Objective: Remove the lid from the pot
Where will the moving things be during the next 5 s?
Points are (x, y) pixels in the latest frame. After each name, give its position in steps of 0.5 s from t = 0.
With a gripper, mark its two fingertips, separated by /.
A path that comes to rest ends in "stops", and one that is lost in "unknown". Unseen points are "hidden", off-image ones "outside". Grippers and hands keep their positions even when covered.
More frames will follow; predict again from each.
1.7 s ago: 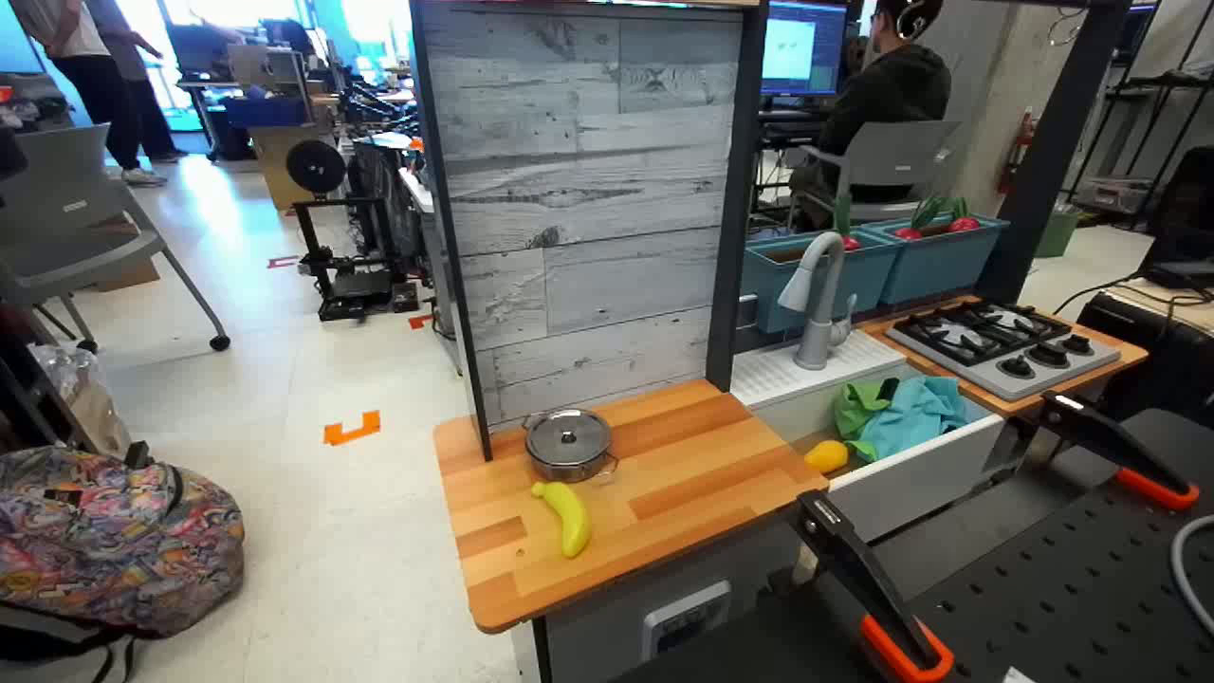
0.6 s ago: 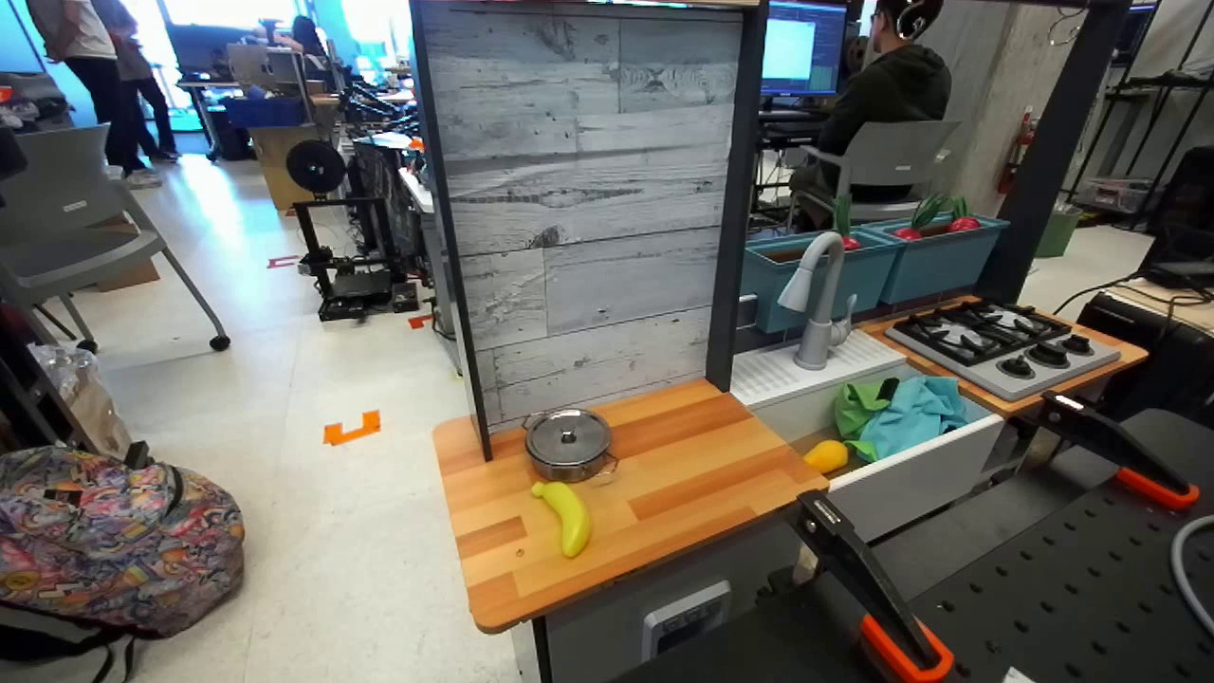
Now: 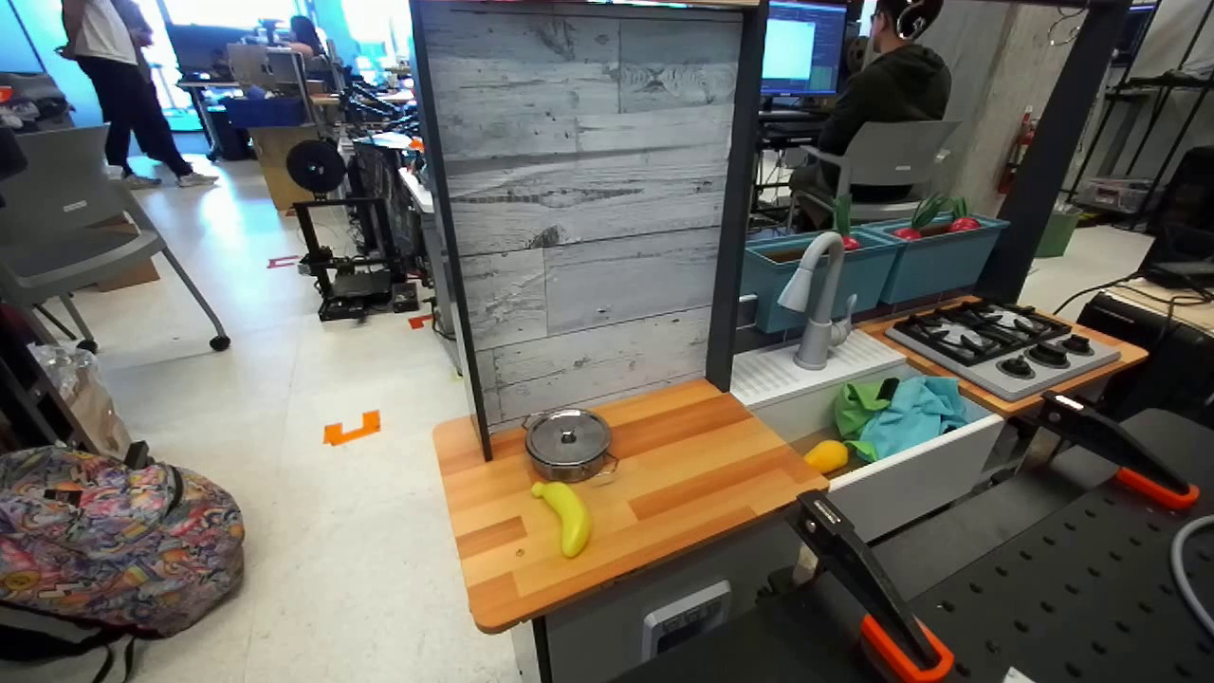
gripper: outside outside outside outside (890, 88)/(809, 84) (756, 251)/(675, 258) (694, 318)/(617, 332) (663, 350)/(592, 367) (640, 388)/(573, 416) (632, 399)/(568, 431) (626, 405)/(565, 437)

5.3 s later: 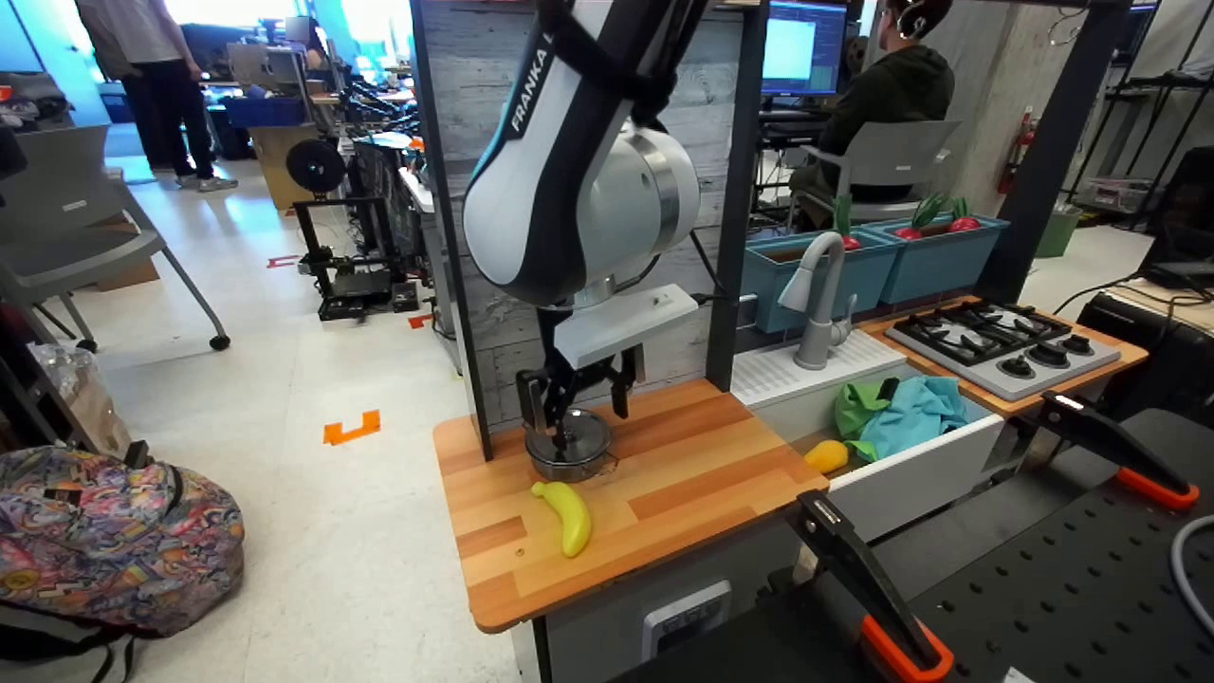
gripper: (620, 414)/(564, 445) (611, 427)/(581, 444) (597, 439)/(596, 439) (595, 419)/(559, 438) (601, 403)/(536, 435) (598, 404)/(533, 435) (586, 417)/(549, 435) (574, 426)/(564, 431) (590, 413)/(543, 436) (595, 414)/(532, 446) (582, 430)/(548, 448)

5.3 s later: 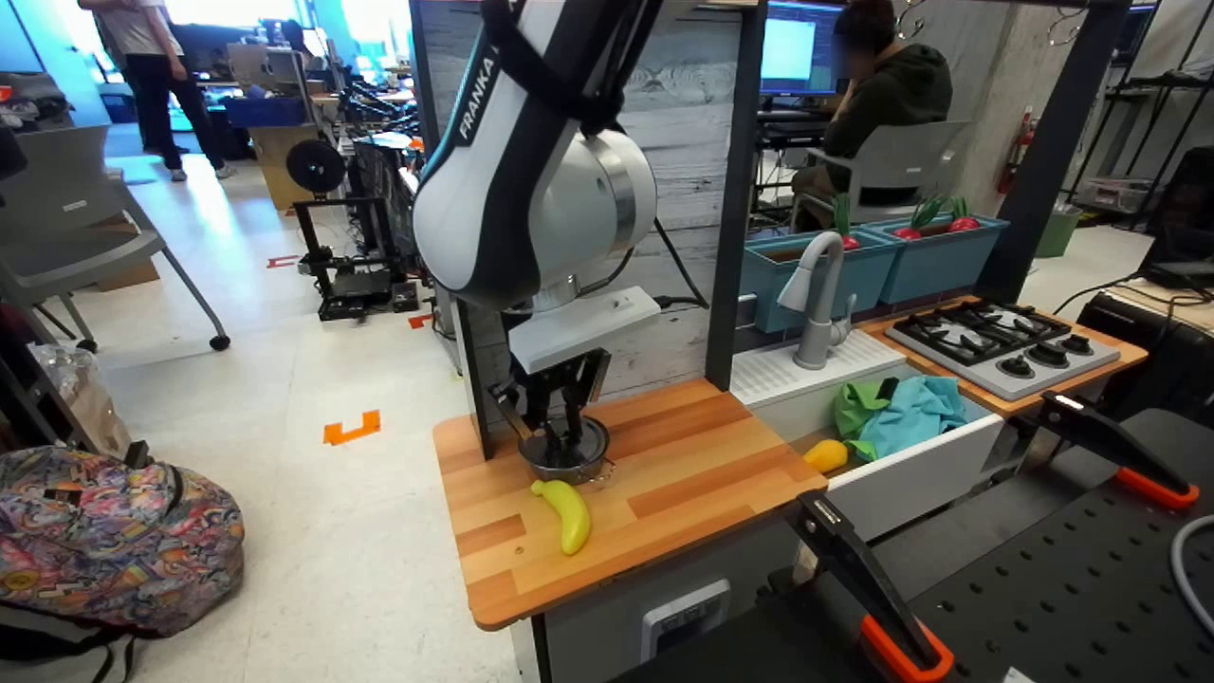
round metal pot lid: (560, 442) (556, 433) (560, 390) (614, 372) (651, 402) (688, 432) (709, 450) stops
gripper: (576, 433)/(556, 443) (569, 432)/(553, 440) (562, 373)/(546, 379) (633, 364)/(617, 369) (691, 411)/(677, 417) (725, 440)/(705, 449) (739, 424)/(688, 449) (742, 414)/(681, 443) (800, 357)/(728, 370) (893, 304)/(808, 285) (907, 263)/(826, 232)

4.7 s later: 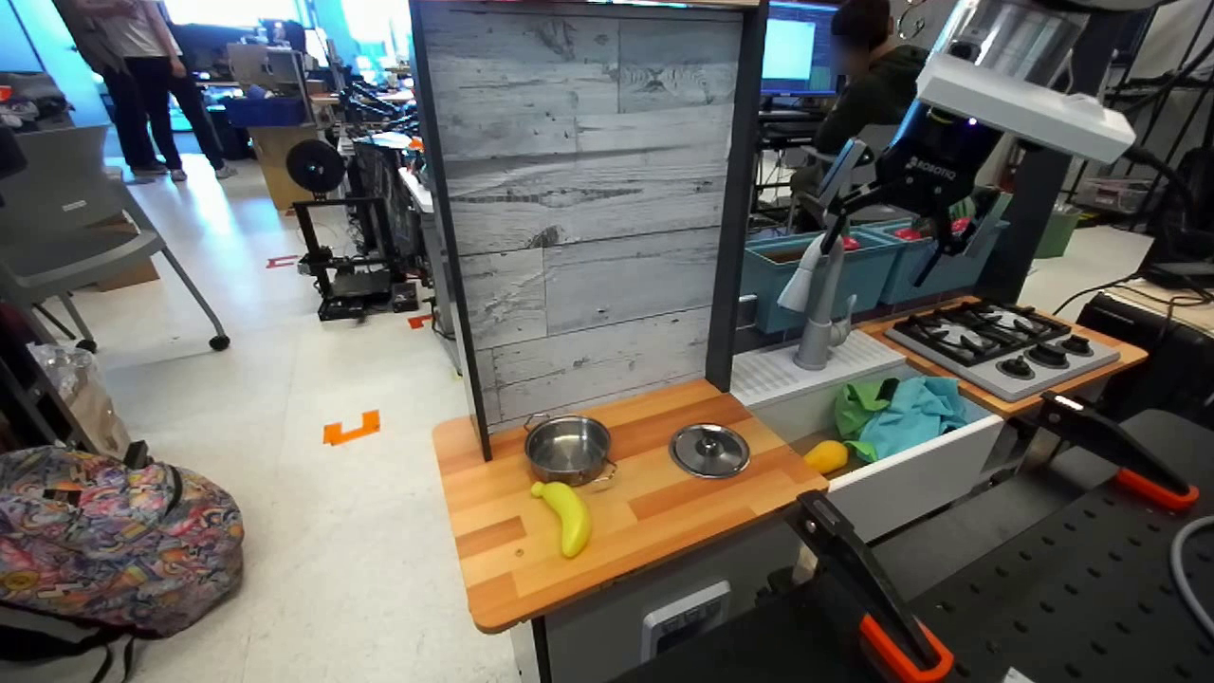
grey toy faucet: (814, 298) (814, 298) (814, 298) (814, 298) (814, 298) (819, 299) (826, 301) (833, 303) stops
gripper: (911, 281)/(828, 253) (890, 248)/(813, 218) (878, 247)/(807, 219) (851, 256)/(786, 229) (831, 271)/(774, 247) (812, 274)/(789, 265) (823, 279)/(806, 274) (862, 283)/(845, 281) (886, 282)/(866, 283) (941, 281)/(890, 288) (935, 225)/(877, 235)

